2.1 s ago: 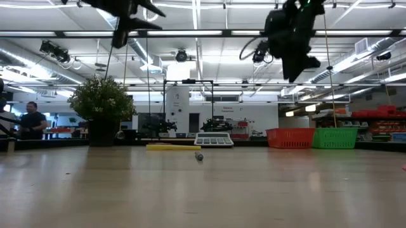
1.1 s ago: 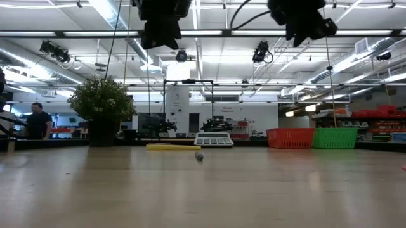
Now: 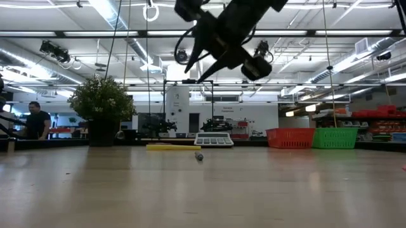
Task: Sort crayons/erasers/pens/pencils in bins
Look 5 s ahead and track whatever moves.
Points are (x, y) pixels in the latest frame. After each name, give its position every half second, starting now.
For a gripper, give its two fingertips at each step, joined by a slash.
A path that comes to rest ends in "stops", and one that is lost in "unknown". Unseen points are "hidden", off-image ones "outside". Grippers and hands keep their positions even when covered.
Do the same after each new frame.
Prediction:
gray crayon: (199, 156) (199, 156) (199, 156) (199, 156) (200, 156) (215, 156) (255, 155) (274, 155) (275, 155) (283, 140) (298, 116)
robot's right gripper: (188, 69)/(199, 78) (191, 120)/(204, 127) (196, 137)/(209, 143) (196, 147)/(209, 153) (201, 154)/(211, 158) (212, 158)/(219, 160) (257, 158)/(263, 158) (279, 158)/(283, 157) (277, 158)/(281, 157) (274, 148)/(277, 148) (281, 116)/(284, 116)

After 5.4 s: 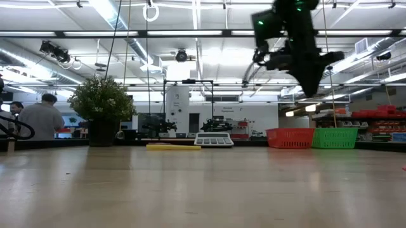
pink eraser: (405, 168) (405, 168) (405, 168) (405, 168) (405, 168) (405, 168) (405, 168) (405, 168) (405, 152) (374, 110) hidden
robot's right gripper: (310, 97)/(312, 97) (319, 106)/(322, 106) (318, 121)/(322, 120) (319, 103)/(327, 103) (337, 69)/(349, 70) outside outside outside outside (370, 120)/(371, 121) outside

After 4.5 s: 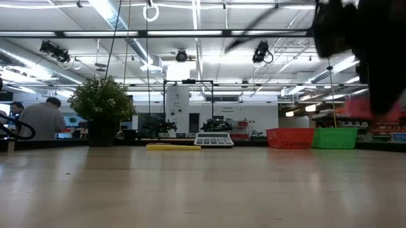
robot's right gripper: (370, 120)/(371, 121) outside outside outside outside outside outside outside outside outside outside

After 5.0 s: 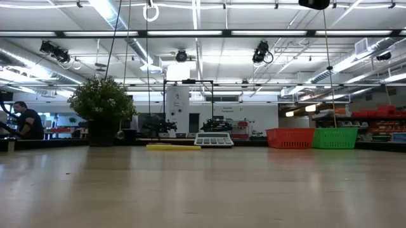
pink eraser: hidden hidden hidden hidden hidden hidden hidden hidden (163, 137) (187, 154) (187, 154)
robot's left gripper: outside outside outside outside outside outside outside outside (132, 61)/(130, 52) (155, 77)/(154, 70) (181, 129)/(182, 127)
robot's right gripper: outside outside outside outside outside outside outside outside outside outside/(270, 1) outside/(272, 3)

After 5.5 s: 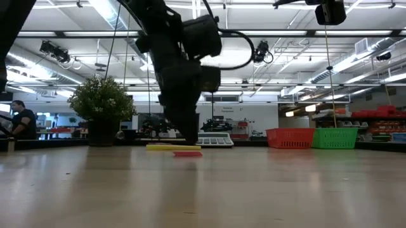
robot's left gripper: (192, 143)/(194, 139) (187, 160)/(188, 160) (190, 141)/(191, 141) (190, 141)/(191, 140) (188, 162)/(189, 162) (190, 163)/(193, 163) (188, 167)/(195, 164) (183, 165)/(189, 164) (178, 154)/(183, 154) (186, 142)/(189, 143) (192, 140)/(184, 144)
robot's right gripper: outside/(274, 5) outside/(275, 7) outside/(276, 8) outside/(277, 9) outside/(279, 10) outside/(280, 11) outside/(281, 11) outside/(282, 11) stops

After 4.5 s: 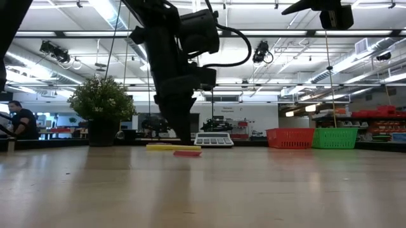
pink eraser: (187, 153) (187, 153) (187, 153) (188, 153) (196, 132) (204, 92) (165, 122) (140, 148) (136, 161) stops
robot's left gripper: (186, 142)/(189, 143) (192, 140)/(184, 144) (187, 153)/(176, 157) (186, 157)/(180, 160) (195, 143)/(193, 145) (200, 97)/(198, 95) (174, 50)/(173, 47) (148, 2)/outside (156, 56)/(157, 52) (128, 144)/(137, 144) (135, 156)/(153, 154)
robot's right gripper: outside/(283, 14) outside/(283, 14) (275, 2)/(281, 16) (275, 2)/(280, 16) (275, 2)/(280, 16) (295, 17)/(300, 30) (325, 18)/(328, 32) (325, 14)/(329, 28) (321, 8)/(325, 23) outside/(339, 13) outside/(349, 7)

